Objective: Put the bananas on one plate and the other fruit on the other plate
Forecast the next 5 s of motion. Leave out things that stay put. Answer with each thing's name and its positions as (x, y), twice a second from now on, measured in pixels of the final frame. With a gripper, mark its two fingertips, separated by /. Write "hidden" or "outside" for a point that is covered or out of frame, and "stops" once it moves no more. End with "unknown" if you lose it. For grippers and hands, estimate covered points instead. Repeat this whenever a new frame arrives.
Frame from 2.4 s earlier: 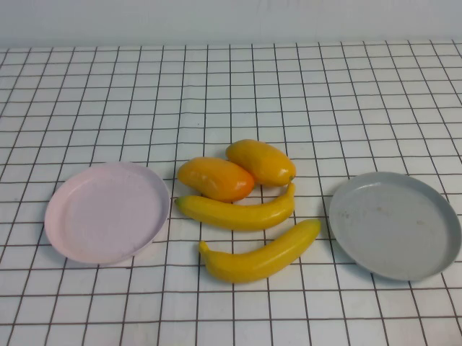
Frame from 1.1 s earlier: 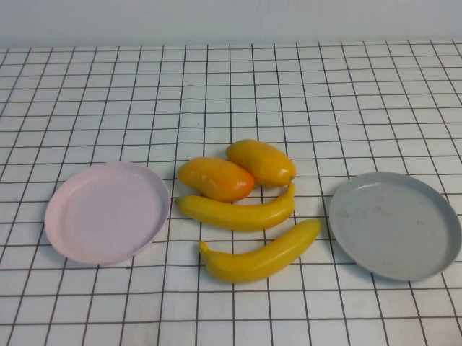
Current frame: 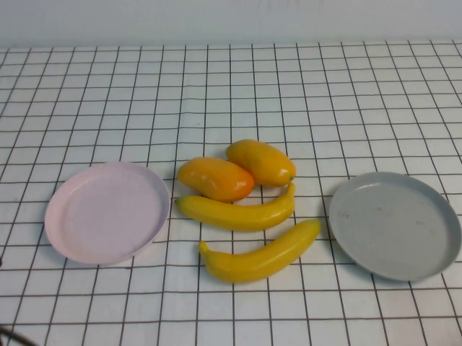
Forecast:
orange mango: (216, 179) (216, 179) (216, 179) (216, 179) (217, 179) (223, 172) (230, 162) (228, 163) (227, 160) (171, 173) (114, 185)
yellow-orange mango: (261, 162) (261, 162) (261, 162) (261, 162) (261, 162) (267, 157) (274, 153) (274, 153) (282, 145) stops
green-tipped yellow banana: (238, 213) (238, 213) (238, 213) (238, 213) (238, 213) (245, 206) (253, 198) (253, 198) (247, 202) (246, 203) (244, 205)
robot's left gripper: outside (45, 238)/(50, 240) (125, 181)/(171, 205) (191, 175)/(213, 215) (196, 137)/(215, 179) (209, 156)/(220, 197) (217, 138)/(229, 179) (222, 141)/(234, 180) (230, 147)/(240, 184) (224, 132)/(239, 160) (122, 144)/(155, 161)

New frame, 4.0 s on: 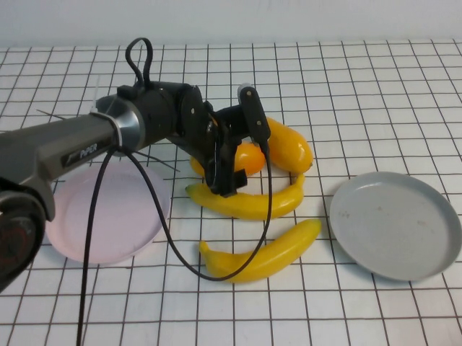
orange mango: (227, 160) (171, 173) (114, 185) (87, 207) (77, 214) (77, 220) (84, 221) (80, 221) hidden hidden (78, 221)
yellow-orange mango: (282, 145) (282, 145) (281, 146) (281, 146) (281, 146) (281, 146) (281, 146) (281, 146) (282, 146) (286, 143) (289, 152)
robot's left gripper: (230, 147)/(240, 184) (224, 132)/(239, 160) (122, 144)/(155, 161) (76, 199)/(111, 209) (54, 208)/(92, 217) (48, 193)/(95, 206) (173, 105)/(202, 140) (267, 121)/(269, 162) (274, 127)/(277, 166) (278, 123)/(284, 145) (274, 108)/(283, 129)

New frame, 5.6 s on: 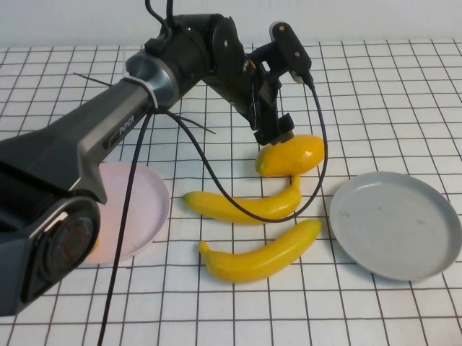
yellow-orange mango: (290, 156) (293, 149) (295, 151) (299, 151) (254, 162) (176, 182) (113, 199) (117, 204) (121, 209) (123, 213) (123, 213)
robot's left gripper: (269, 102)/(286, 137) (272, 127)/(289, 160) (277, 129)/(293, 162) (282, 146)/(296, 176) (267, 124)/(284, 148) (137, 135)/(169, 147) (97, 209)/(134, 219) (91, 177)/(139, 190) (80, 168)/(84, 169) outside outside

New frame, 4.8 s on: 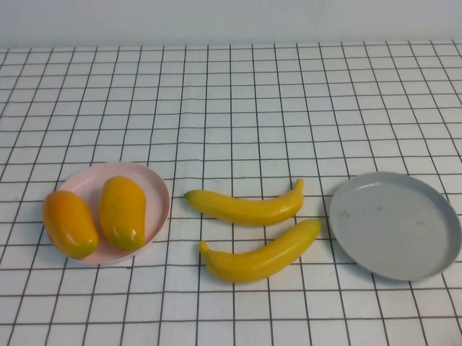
robot's right gripper: outside outside outside outside outside outside outside outside outside (454, 200)/(454, 200) (324, 250)/(330, 235)

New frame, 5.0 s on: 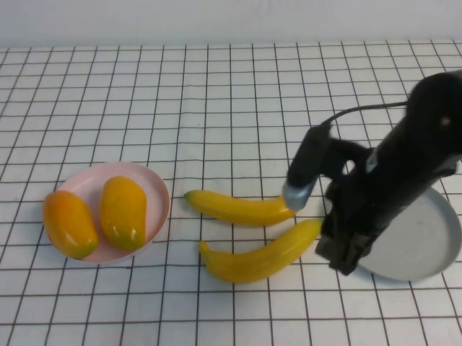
green-tipped yellow banana: (246, 208) (246, 208) (246, 208) (246, 208) (246, 208) (246, 208) (246, 208) (246, 208) (257, 180) (311, 202) (377, 238)
yellow banana: (260, 257) (260, 257) (269, 248) (362, 230) (429, 217) (424, 219) stops
robot's right gripper: (324, 250)/(330, 235) (267, 285)/(263, 249) (260, 269)/(258, 246) (309, 215)/(325, 198) (417, 220)/(440, 211) (397, 210)/(424, 201) (326, 181)/(343, 161) (253, 221)/(256, 196) (252, 206)/(258, 188) (340, 210)/(359, 199) (373, 243)/(395, 232)

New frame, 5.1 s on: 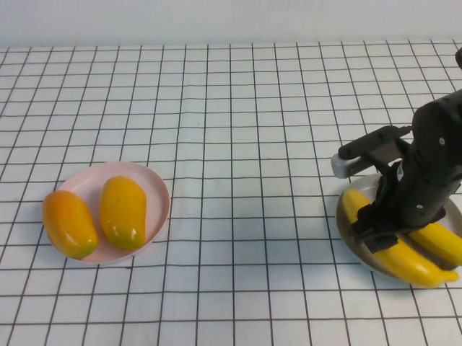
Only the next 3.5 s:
robot's right gripper: (371, 244)/(398, 230) (405, 193)/(408, 192) outside outside outside outside outside outside

